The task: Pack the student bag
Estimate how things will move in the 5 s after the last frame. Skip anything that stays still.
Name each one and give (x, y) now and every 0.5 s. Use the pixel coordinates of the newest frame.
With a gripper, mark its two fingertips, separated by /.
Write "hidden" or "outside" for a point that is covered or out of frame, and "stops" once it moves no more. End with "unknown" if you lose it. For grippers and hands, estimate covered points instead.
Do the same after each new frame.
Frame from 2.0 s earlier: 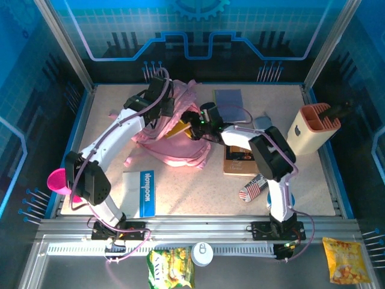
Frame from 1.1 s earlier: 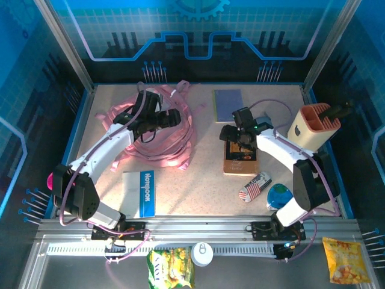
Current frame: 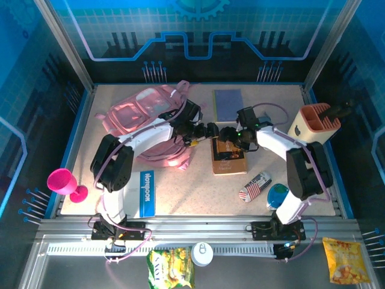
brown and black book: (228, 154) (228, 154) (228, 154) (228, 153) (229, 153) (230, 151) (231, 149) (230, 144) (218, 126) (197, 114) (191, 109)
robot's left gripper: (199, 143)/(217, 136) (210, 154)/(225, 148) (209, 157)/(222, 153) (211, 158)/(221, 154) (212, 157)/(222, 152) (217, 152)/(223, 148) (223, 148)/(226, 145) (222, 150)/(224, 148) (214, 134)/(215, 133) (188, 117)/(190, 115) (186, 107)/(187, 105)
robot's right gripper: (221, 140)/(235, 146) (241, 144)/(251, 147) (242, 151)/(247, 153) (241, 152)/(246, 153) (241, 152)/(246, 153) (245, 150)/(248, 152) (245, 150)/(247, 151) (244, 150)/(247, 151) (236, 137)/(243, 145) (220, 119)/(225, 134) (204, 113)/(205, 131)

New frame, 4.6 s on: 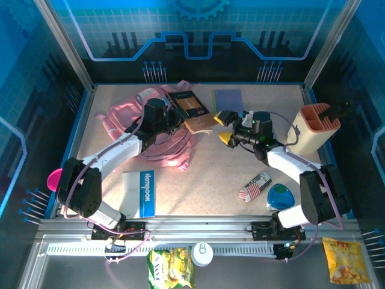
pink backpack: (151, 125) (151, 125) (151, 125) (151, 125) (151, 125) (151, 125) (151, 125) (152, 125) (158, 127) (164, 128) (164, 128)
brown and black book: (192, 112) (190, 108) (189, 104) (196, 109) (217, 109) (223, 111) (226, 115) (224, 118) (207, 122) (191, 125) (175, 121)
robot's left gripper: (186, 117)/(187, 115) (186, 108)/(187, 106) (186, 109)/(187, 107) (177, 121)/(185, 110) (160, 126)/(180, 125) (161, 133)/(174, 138) (165, 131)/(170, 135) (165, 124)/(165, 124) (165, 112)/(165, 112) (169, 110)/(170, 110) (170, 109)/(170, 109)
robot's right gripper: (216, 118)/(219, 133) (204, 111)/(204, 128) (201, 111)/(201, 119) (204, 117)/(204, 119) (227, 115)/(228, 117) (231, 124)/(232, 125) (232, 124)/(233, 126) (235, 125)/(236, 127) (226, 129)/(227, 130) (200, 129)/(201, 131) (182, 123)/(183, 125)

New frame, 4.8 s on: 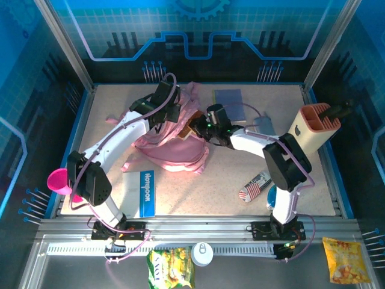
pink backpack: (164, 128) (164, 128) (162, 126) (155, 124) stops
brown and black book: (182, 122) (166, 120) (165, 120) hidden hidden hidden hidden hidden hidden hidden hidden
white and blue notebook: (138, 194) (138, 194) (138, 194) (138, 194) (138, 194) (140, 194) (151, 191) (167, 187) (167, 187) (173, 187) (190, 186)
robot's left gripper: (170, 109)/(170, 110) (168, 108)/(168, 108) (162, 107)/(162, 107) (152, 113)/(165, 112) (138, 158)/(158, 149) (143, 198)/(162, 188) (160, 197)/(179, 189) (182, 188)/(201, 179) (155, 173)/(172, 161) (136, 164)/(151, 149) (137, 164)/(152, 150)
robot's right gripper: (190, 126)/(191, 128) (174, 122)/(177, 126) (181, 123)/(188, 133) (210, 118)/(222, 128) (218, 121)/(233, 131) (218, 136)/(234, 145) (221, 138)/(236, 146) (223, 141)/(238, 149) (201, 160)/(218, 158) (176, 181)/(193, 169) (184, 183)/(200, 170)

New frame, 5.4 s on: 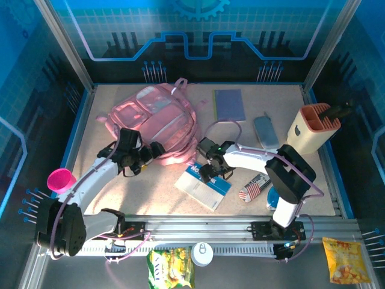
white and blue notebook: (203, 186) (209, 182) (217, 175) (221, 172) (221, 173) (221, 174) (223, 173) (223, 170) (196, 142) (179, 119) (178, 113)
robot's left gripper: (147, 165)/(163, 153) (159, 167)/(176, 156) (177, 173)/(193, 165) (198, 179)/(208, 174) (201, 178)/(209, 174) (202, 178)/(209, 174) (212, 173)/(217, 170) (214, 170)/(214, 170) (191, 140)/(192, 140) (173, 118)/(173, 118) (174, 115)/(174, 114)
robot's right gripper: (209, 177)/(226, 168) (214, 171)/(232, 165) (220, 164)/(236, 160) (228, 160)/(241, 160) (224, 169)/(236, 170) (224, 172)/(235, 175) (226, 173)/(236, 176) (227, 171)/(238, 175) (222, 145)/(233, 154) (208, 129)/(214, 143) (194, 113)/(197, 125)

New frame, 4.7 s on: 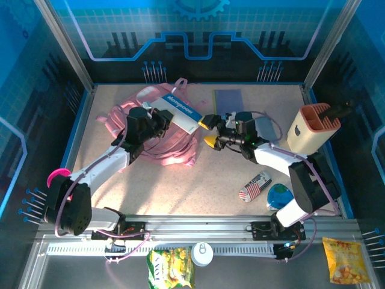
pink backpack: (153, 123) (153, 123) (153, 123) (153, 123) (153, 123) (154, 124) (155, 125) (159, 127) stops
white and blue notebook: (177, 113) (178, 113) (196, 111) (211, 111) (218, 119) (222, 121) (225, 122) (200, 125) (185, 124) (177, 124) (169, 123)
robot's left gripper: (173, 115)/(173, 114) (174, 115)/(174, 115) (168, 124)/(174, 115) (163, 130)/(179, 127) (172, 131)/(182, 134) (173, 130)/(174, 131) (163, 114)/(163, 114) (163, 111)/(164, 111) (166, 110)/(166, 110) (165, 109)/(165, 109) (161, 111)/(161, 111)
robot's right gripper: (200, 123)/(205, 138) (194, 115)/(196, 124) (203, 117)/(203, 118) (225, 114)/(225, 115) (228, 122)/(228, 123) (230, 123)/(230, 123) (235, 124)/(236, 125) (211, 130)/(211, 131) (195, 123)/(195, 123) (178, 122)/(180, 126) (191, 121)/(198, 133)

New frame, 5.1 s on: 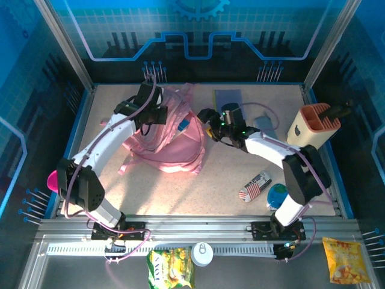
dark blue notebook: (229, 105) (229, 108) (229, 110) (229, 112) (225, 127) (223, 136) (223, 140) (224, 148) (225, 152) stops
robot's left gripper: (160, 115)/(160, 115) (144, 115)/(166, 116) (148, 118)/(169, 117) (154, 121)/(174, 119) (164, 122)/(183, 119) (195, 135)/(211, 133) (206, 151)/(219, 149) (199, 151)/(209, 149) (205, 155)/(212, 153) (207, 156)/(215, 153) (208, 157)/(218, 153)
robot's right gripper: (198, 117)/(206, 129) (214, 106)/(226, 115) (212, 108)/(224, 116) (213, 118)/(226, 125) (206, 141)/(219, 148) (212, 120)/(224, 125) (215, 130)/(227, 134) (219, 145)/(228, 148) (224, 142)/(234, 145) (227, 150)/(239, 154) (227, 149)/(239, 154)

